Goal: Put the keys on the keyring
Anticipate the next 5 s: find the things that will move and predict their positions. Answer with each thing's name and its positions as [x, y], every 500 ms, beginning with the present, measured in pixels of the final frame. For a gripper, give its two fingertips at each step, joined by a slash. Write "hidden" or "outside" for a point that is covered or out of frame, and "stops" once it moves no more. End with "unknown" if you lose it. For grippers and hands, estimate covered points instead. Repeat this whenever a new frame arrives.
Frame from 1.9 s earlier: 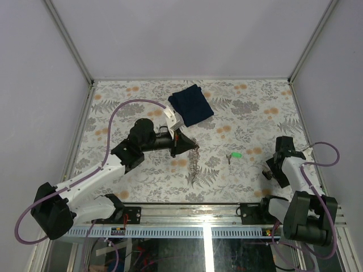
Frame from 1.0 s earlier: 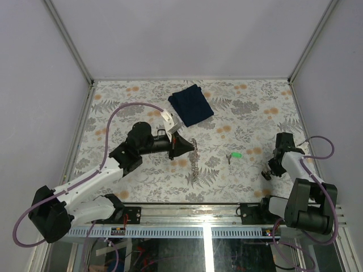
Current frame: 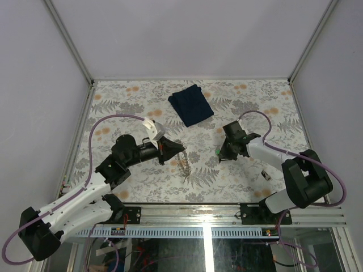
key with solid black tag: [266, 175] hidden hidden hidden [250, 168] [233, 167] [225, 166] stops
robot's left gripper: [184, 146]/[184, 147] [182, 149]/[182, 149] [179, 151]/[180, 151] [179, 151]/[179, 152] [179, 152]/[179, 152] [179, 150]/[179, 150] [180, 149]/[180, 149] [186, 151]/[186, 151] [188, 154]/[188, 154] stops
robot's right gripper: [221, 156]/[221, 157] [247, 145]/[260, 153] [262, 165]/[274, 175] [257, 174]/[264, 180] [255, 174]/[255, 174] [231, 168]/[231, 168] [213, 140]/[222, 140] [213, 138]/[218, 132] [203, 153]/[204, 145] [190, 155]/[191, 149] [188, 156]/[188, 152]

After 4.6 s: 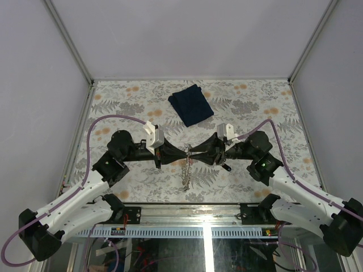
large wire keyring with red tag: [187, 166] [186, 165] [186, 165] [189, 161] [189, 161] [185, 155] [181, 150] [184, 149] stops
robot's left gripper: [188, 154]/[188, 155] [188, 154]/[188, 154] [185, 147]/[186, 157] [176, 142]/[179, 154] [173, 137]/[177, 154] [173, 147]/[176, 163] [171, 146]/[174, 153] [179, 152]/[181, 157] [182, 152]/[184, 156] stops
robot's right gripper: [189, 156]/[189, 150] [187, 156]/[187, 152] [188, 154]/[188, 154] [190, 150]/[190, 150] [189, 150]/[189, 150] [188, 145]/[188, 145] [185, 138]/[185, 138] stops

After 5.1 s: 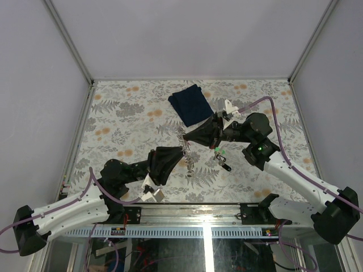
large wire keyring with red tag: [185, 151] [184, 150] [184, 150] [184, 156] [183, 152] [179, 147] [177, 146] [186, 160] [187, 160] [178, 165] [186, 169]
robot's left gripper: [184, 149]/[186, 153] [185, 149]/[186, 151] [184, 148]/[185, 149] [184, 147]/[184, 147] [184, 143]/[184, 144] [187, 142]/[187, 142] [174, 132]/[175, 132] [181, 148]/[181, 149] [183, 147]/[183, 148] [181, 158]/[181, 158] [181, 159]/[181, 160]
robot's right gripper: [184, 136]/[184, 136] [184, 136]/[184, 136] [183, 136]/[183, 136] [184, 137]/[184, 137] [189, 144]/[190, 136] [197, 143]/[198, 137] [198, 144]/[199, 136] [191, 147]/[191, 141] [187, 150]/[187, 144] [189, 153]/[189, 148] [184, 158]/[183, 154]

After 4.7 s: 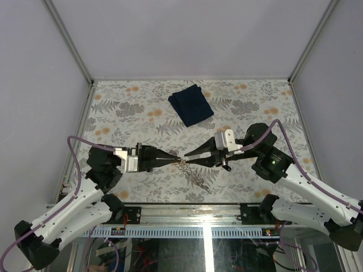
large wire keyring with red tag: [189, 170] [184, 169] [178, 167] [180, 167] [179, 167] [184, 164] [190, 161] [191, 160] [187, 161] [184, 163] [188, 163]
robot's left gripper: [181, 159]/[181, 160] [181, 160]/[181, 160] [181, 158]/[181, 159] [181, 158]/[181, 158] [182, 158]/[182, 159] [181, 152]/[181, 156] [180, 146]/[180, 150] [178, 135]/[179, 139] [172, 134]/[177, 139] [184, 147]/[186, 155] [189, 149]/[189, 155]
robot's right gripper: [185, 161]/[184, 155] [182, 158]/[182, 154] [181, 160]/[181, 156] [181, 160]/[181, 156] [180, 158]/[180, 157] [182, 153]/[182, 153] [190, 148]/[190, 148] [195, 147]/[195, 147] [195, 147]/[195, 147] [193, 150]/[193, 150] [193, 151]/[193, 151]

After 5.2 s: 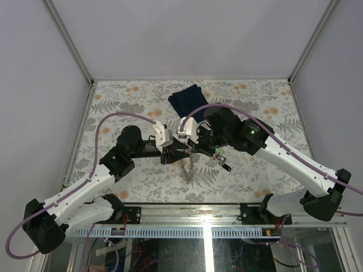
large wire keyring with red tag: [188, 163] [190, 164] [190, 163] [182, 162] [179, 164] [179, 167] [184, 161] [184, 166] [183, 160] stops
robot's left gripper: [190, 149]/[191, 155] [191, 152]/[192, 153] [189, 153]/[189, 153] [181, 150]/[182, 150] [178, 152]/[178, 152] [180, 155]/[180, 155] [183, 158]/[183, 159] [183, 160]/[183, 160] [182, 158]/[182, 158] [181, 148]/[181, 148] [180, 145]/[180, 145]
robot's right gripper: [192, 151]/[192, 151] [191, 151]/[191, 151] [195, 147]/[197, 137] [189, 153]/[190, 145] [188, 155]/[188, 147] [190, 154]/[191, 146] [197, 149]/[199, 140] [195, 153]/[196, 145] [192, 151]/[193, 145] [212, 128]/[216, 126] [213, 145]/[219, 142]

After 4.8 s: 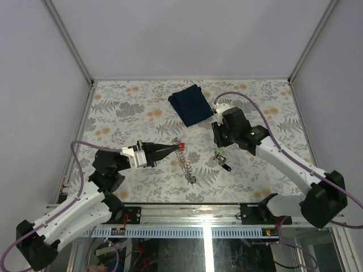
key with green tag: [218, 152] [218, 152] [218, 152] [218, 152] [218, 152] [218, 152] [218, 152] [218, 152] hidden [209, 141] [207, 138]
robot's right gripper: [215, 141]/[220, 139] [209, 149]/[216, 146] [212, 153]/[217, 150] [215, 153]/[216, 152] [216, 149]/[216, 149] [213, 145]/[219, 142] [213, 151]/[218, 148] [214, 151]/[217, 149] [216, 150]/[216, 150] [212, 142]/[212, 142] [208, 137]/[208, 137]

